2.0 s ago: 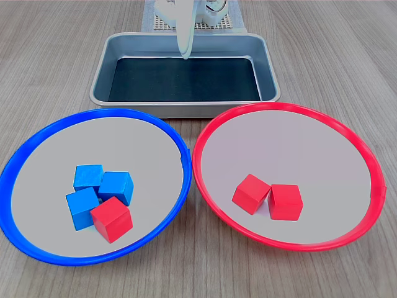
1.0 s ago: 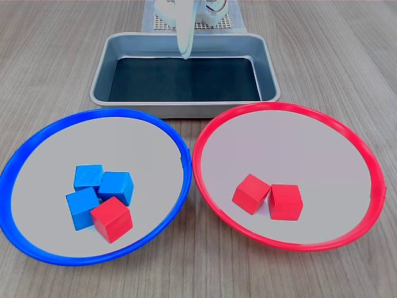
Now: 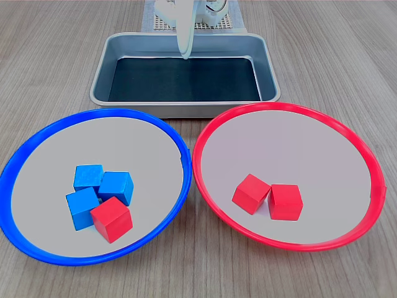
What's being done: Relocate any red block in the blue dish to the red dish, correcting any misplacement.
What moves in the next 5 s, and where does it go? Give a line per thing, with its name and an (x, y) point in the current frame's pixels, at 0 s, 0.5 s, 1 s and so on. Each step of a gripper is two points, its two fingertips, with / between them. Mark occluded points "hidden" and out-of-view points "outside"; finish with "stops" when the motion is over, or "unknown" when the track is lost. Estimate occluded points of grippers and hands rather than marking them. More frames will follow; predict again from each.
blue cube: (116, 188) (116, 188) (116, 188) (116, 188) (116, 188) (116, 188) (114, 187) (113, 185) (113, 183) (118, 177) (118, 176)
white robot gripper: (183, 53)/(185, 58) (184, 33)/(187, 38) outside (116, 89)/(133, 89) (109, 137)/(132, 130) (101, 197)/(130, 181) (92, 208)/(127, 190) (83, 219)/(124, 199) (77, 228)/(122, 206) (83, 231)/(127, 207) (88, 230)/(126, 206)

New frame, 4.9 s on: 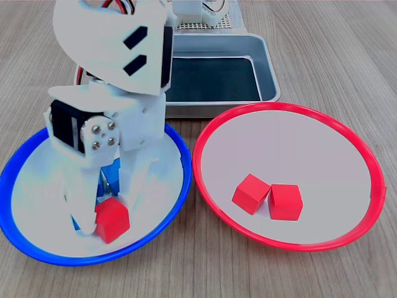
red cube: (110, 220) (112, 206) (170, 169) (259, 138) (277, 147) (271, 165) (276, 178) stops
white robot gripper: (89, 232)/(126, 209) (87, 220)/(127, 194) (146, 186)/(176, 158) (255, 155)/(256, 131) (282, 164)/(267, 138) (275, 181)/(262, 154) (303, 178)/(274, 151) (247, 106)/(233, 95) (191, 34)/(192, 39) (191, 46)/(193, 52) (191, 54)/(194, 59)

